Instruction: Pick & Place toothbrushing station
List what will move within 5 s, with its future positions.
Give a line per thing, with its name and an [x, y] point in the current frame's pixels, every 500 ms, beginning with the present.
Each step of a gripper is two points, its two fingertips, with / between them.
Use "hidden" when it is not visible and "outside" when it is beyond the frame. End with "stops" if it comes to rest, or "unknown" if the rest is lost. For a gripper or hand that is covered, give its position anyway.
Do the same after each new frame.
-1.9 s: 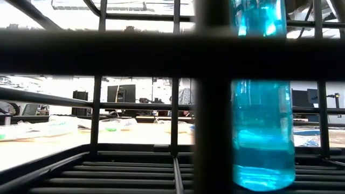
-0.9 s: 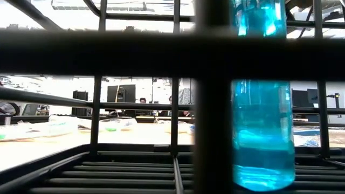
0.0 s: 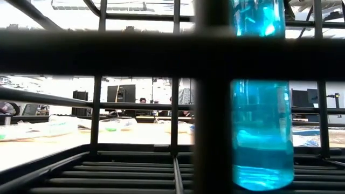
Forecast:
blue and white plastic packet: [254, 136] [254, 136] [254, 136] [254, 136] [254, 136] [254, 136] [254, 136] [254, 136] [252, 135] [250, 133] [248, 127]

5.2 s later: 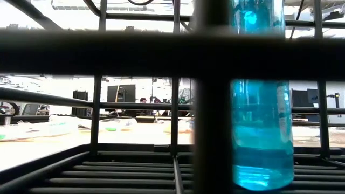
blue and white plastic packet: [248, 124] [243, 97] [240, 84] hidden hidden hidden hidden hidden hidden hidden hidden

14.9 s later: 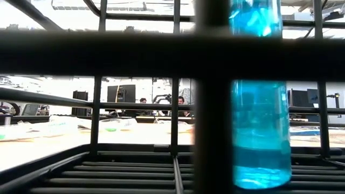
blue mouthwash bottle: [258, 86] [254, 93] [252, 93] [250, 91] stops

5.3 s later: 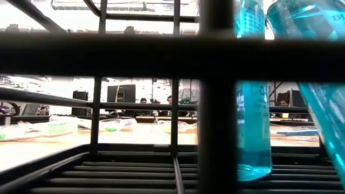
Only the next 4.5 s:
left gripper: outside outside outside outside outside [27, 73]/[38, 81] [10, 106]/[24, 106] [11, 131]/[25, 119] [13, 142]/[26, 125] [16, 142]/[27, 128]

